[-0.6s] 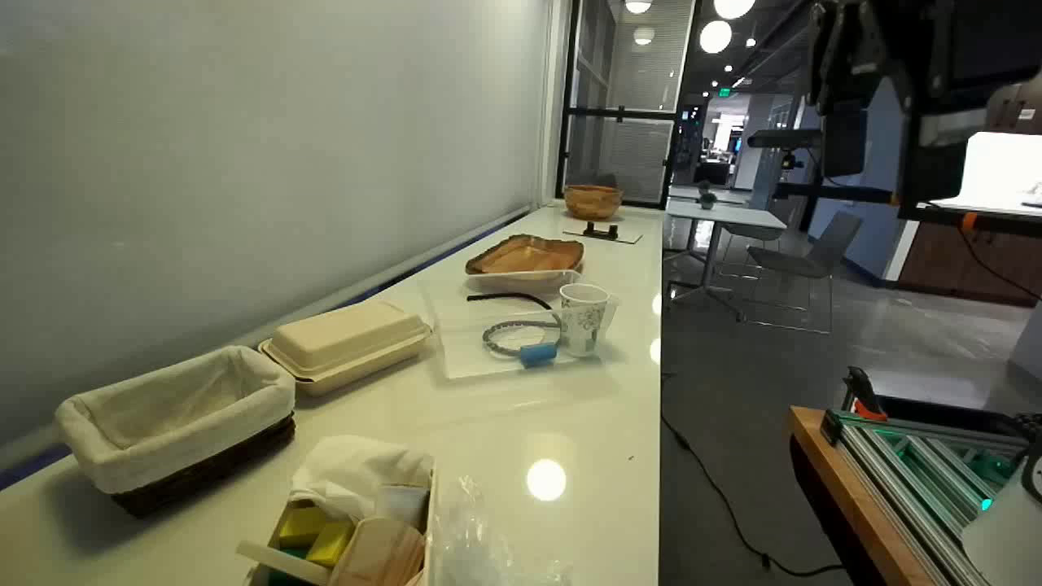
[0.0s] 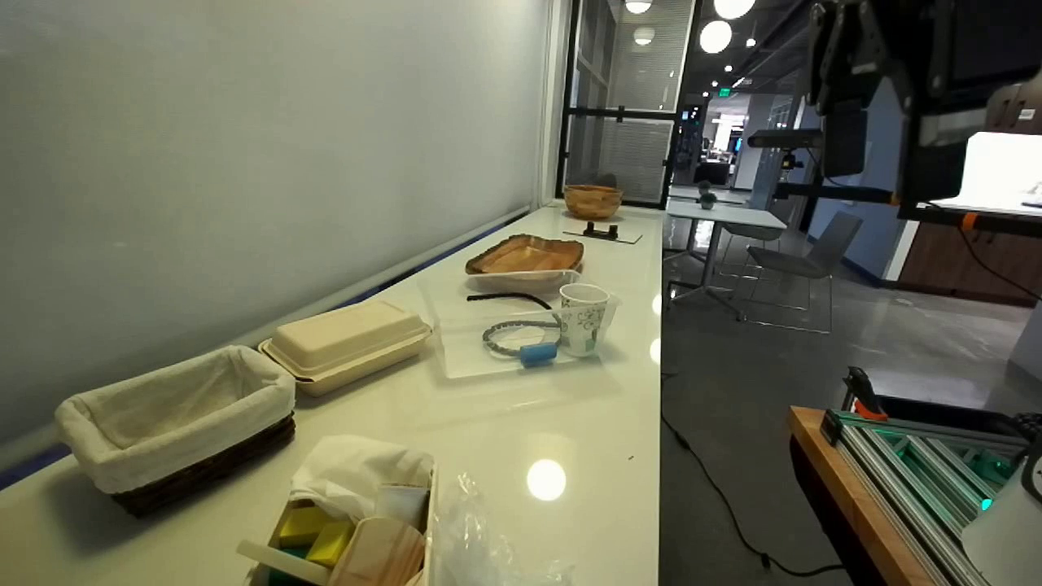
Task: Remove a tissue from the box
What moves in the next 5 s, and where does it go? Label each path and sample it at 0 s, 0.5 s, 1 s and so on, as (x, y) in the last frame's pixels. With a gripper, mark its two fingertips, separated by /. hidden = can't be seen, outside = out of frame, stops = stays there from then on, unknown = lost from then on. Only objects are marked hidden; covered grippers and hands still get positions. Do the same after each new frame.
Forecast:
gripper: (837, 177)/(912, 202) (694, 230)/(716, 271) (530, 323)/(508, 384) (443, 392)/(400, 465) (435, 392)/(390, 464) (422, 416)/(364, 489) (373, 448)/(317, 514) (348, 464)/(304, 515) (346, 466)/(303, 516) (363, 465)/(325, 515) (353, 466)/(330, 495)

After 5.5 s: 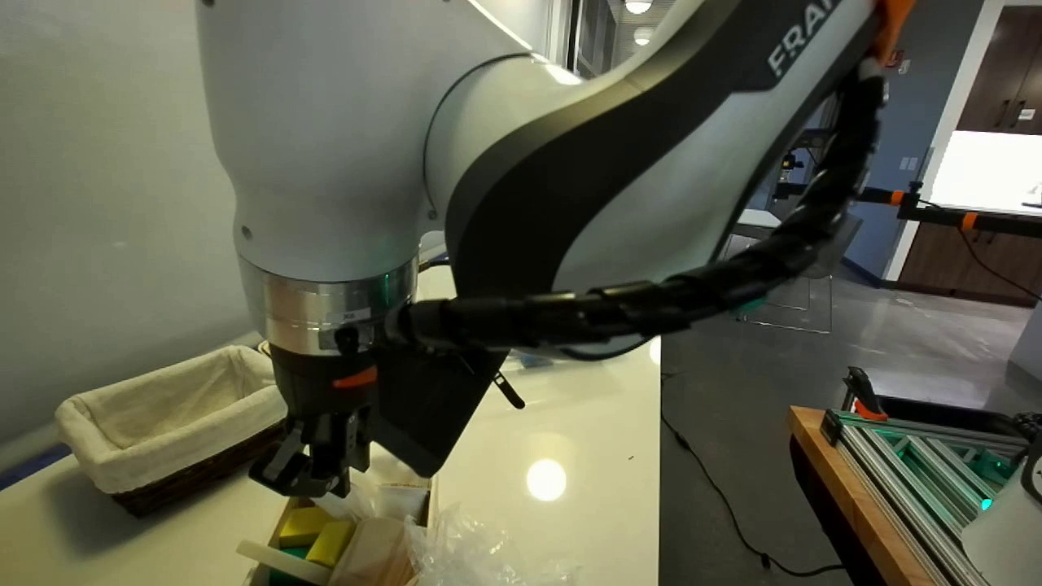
white tissue: (361, 474) (361, 474) (361, 474) (359, 472) (356, 471) (349, 426) (283, 368) (439, 347) (521, 366) (521, 403) (484, 420)
gripper: (354, 465)/(337, 487) (368, 448)/(347, 476) (363, 454)/(350, 472) (343, 462)/(331, 477) (339, 473)/(338, 474) (292, 378)/(291, 379) (302, 284)/(301, 285) (438, 284)/(437, 284) (518, 312)/(517, 313) (495, 358)/(493, 360) (445, 351)/(408, 375)

